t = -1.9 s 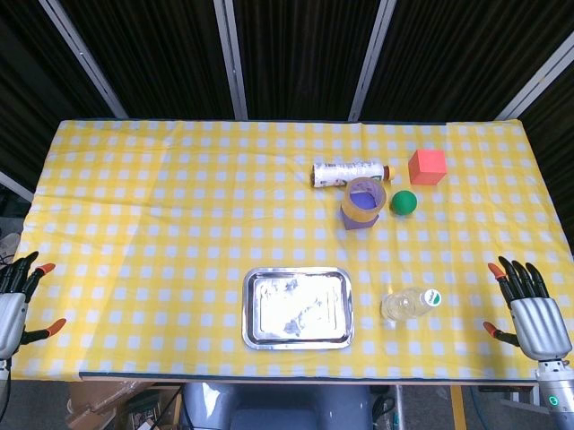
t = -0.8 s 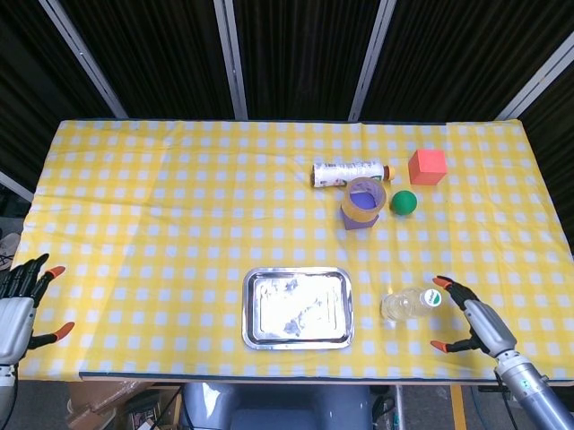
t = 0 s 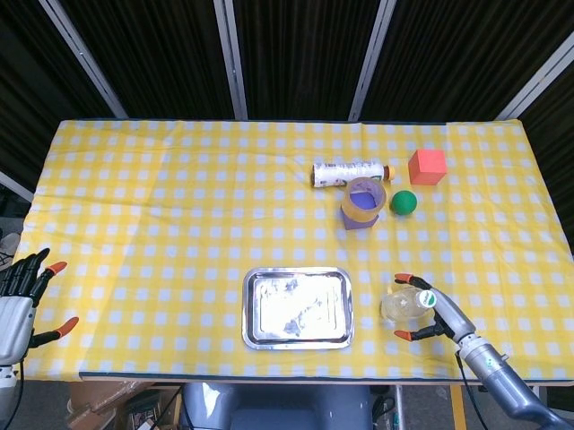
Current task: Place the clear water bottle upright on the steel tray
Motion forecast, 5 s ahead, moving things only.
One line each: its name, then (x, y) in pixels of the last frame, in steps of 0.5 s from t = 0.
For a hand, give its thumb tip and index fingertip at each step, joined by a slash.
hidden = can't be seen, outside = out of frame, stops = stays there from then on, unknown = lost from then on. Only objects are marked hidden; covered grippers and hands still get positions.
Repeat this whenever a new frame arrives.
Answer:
clear water bottle: (407, 304) (403, 303) (405, 302) (400, 297) (365, 300) (341, 301) (352, 273) (358, 287) (361, 301) (384, 278) (384, 285)
right robot hand: (395, 332)/(395, 276) (383, 320)/(383, 290) (384, 312)/(385, 295) (376, 307)/(377, 293) (342, 312)/(343, 297) (316, 314)/(318, 297) (325, 286)/(327, 266) (334, 302)/(336, 285) (337, 317)/(337, 302) (355, 294)/(356, 277) (357, 302)/(358, 285)

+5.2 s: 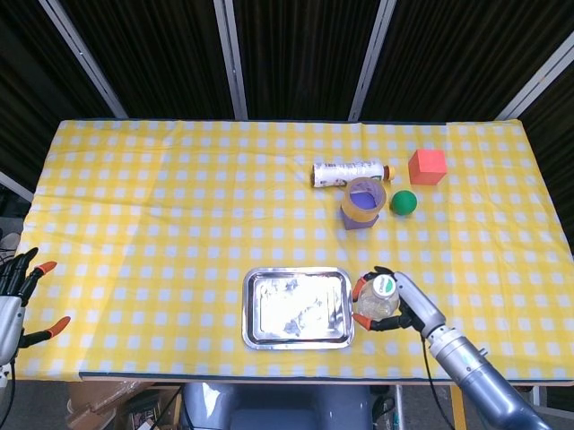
clear water bottle: (378, 297) (352, 315) (416, 285) (419, 289) (308, 333) (330, 313) (335, 311) (318, 314) (316, 314) (315, 318) (321, 314)
right robot hand: (352, 314)/(353, 300) (328, 331)/(326, 313) (387, 296)/(388, 281) (392, 302)/(392, 288) (285, 351)/(283, 332) (307, 326)/(308, 310) (314, 323)/(314, 308) (298, 324)/(299, 309) (297, 329)/(295, 308) (303, 337)/(297, 302) (324, 329)/(321, 279)

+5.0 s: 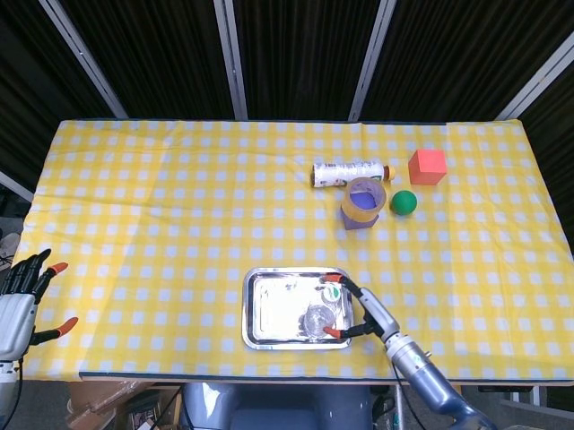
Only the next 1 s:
clear water bottle: (321, 314) (334, 317) (334, 317)
right robot hand: (324, 329)/(321, 279) (432, 353)/(424, 299) (468, 329)/(466, 268)

